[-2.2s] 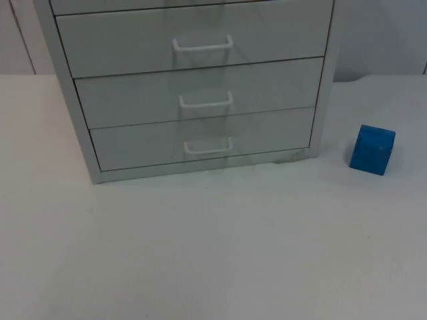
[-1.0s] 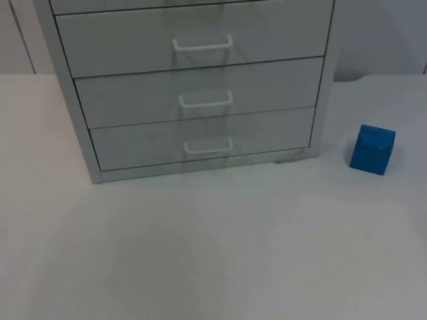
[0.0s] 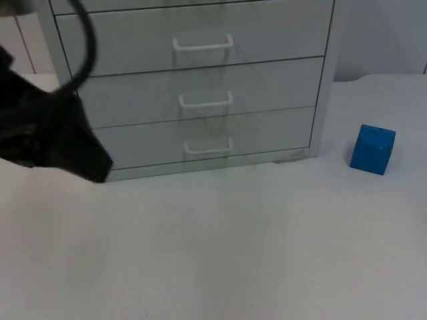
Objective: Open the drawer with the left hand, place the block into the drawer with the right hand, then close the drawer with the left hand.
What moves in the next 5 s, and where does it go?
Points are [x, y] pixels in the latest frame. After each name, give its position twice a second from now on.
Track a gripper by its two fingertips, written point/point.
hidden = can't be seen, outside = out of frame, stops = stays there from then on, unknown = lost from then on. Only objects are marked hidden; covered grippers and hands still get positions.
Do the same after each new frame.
grey drawer with white handle: [203, 137] [203, 137] [203, 137] [203, 137] [203, 137] [207, 150] [214, 172] [221, 193] stops
robot's left gripper: [35, 162]/[87, 171] [165, 176]/[186, 222] [216, 181]/[219, 226] [209, 153]/[213, 190] [206, 148]/[209, 176] [202, 165]/[202, 168] [213, 216]/[214, 219] [231, 281]/[232, 284] [231, 275]/[234, 300] [239, 240]/[253, 299] [202, 191]/[235, 237]

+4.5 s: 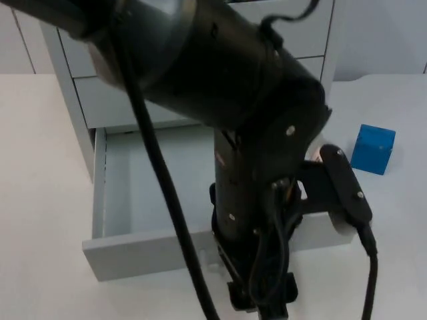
blue block: [372, 149] [372, 149] [372, 149] [372, 149] [372, 149] [372, 149] [372, 149] [372, 149] [384, 129] [399, 103] [399, 88]
robot's left gripper: [239, 240]/[253, 299] [202, 191]/[235, 237] [53, 196]/[95, 229] outside outside outside outside outside outside outside outside
robot's right gripper: outside outside outside outside outside outside outside [383, 124]/[417, 103] [369, 156]/[396, 137] [377, 149]/[395, 136] outside

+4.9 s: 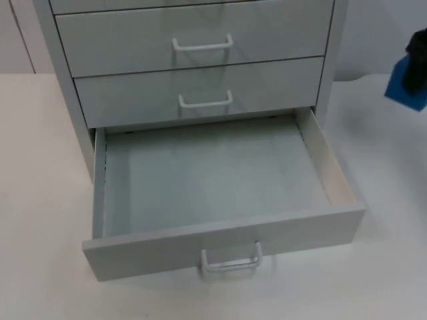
blue block: [410, 83] [356, 112] [302, 140] [248, 169] [240, 174] [235, 179] [234, 185] stops
robot's right gripper: [414, 88]/outside [407, 119]/outside [305, 127]/[344, 119] [244, 176]/[278, 170] [226, 184]/[258, 178] [225, 181]/[257, 176] [225, 162]/[266, 157] [282, 117]/[332, 104] [309, 174]/[358, 156] [411, 152]/outside outside

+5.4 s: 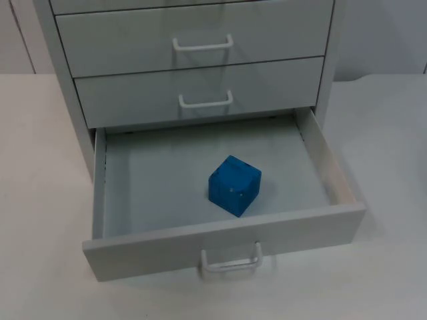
grey drawer with white handle: [220, 193] [220, 193] [220, 193] [220, 193] [220, 193] [220, 193] [220, 193] [220, 193] [220, 193] [213, 178] [209, 161]
blue block: [234, 185] [234, 185] [234, 185] [234, 185] [234, 185] [234, 185] [234, 185] [234, 185] [234, 185] [228, 162] [220, 141]
robot's left gripper: outside outside outside outside [40, 95]/[40, 95] [144, 159]/[144, 159] [194, 216]/[194, 216] [211, 251]/[211, 251] [229, 252]/[229, 252] [212, 221]/[212, 221] [185, 181]/[185, 181]

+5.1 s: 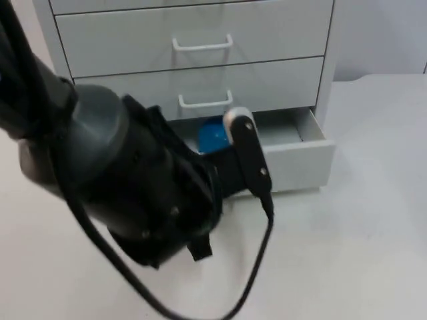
grey drawer with white handle: [208, 158] [204, 142] [203, 137] stops
robot's left gripper: [181, 178]/[181, 178] [151, 154]/[151, 154] [152, 150]/[152, 150] [173, 218]/[173, 218] [189, 226]/[189, 226] [58, 100]/[58, 100] outside outside outside outside outside

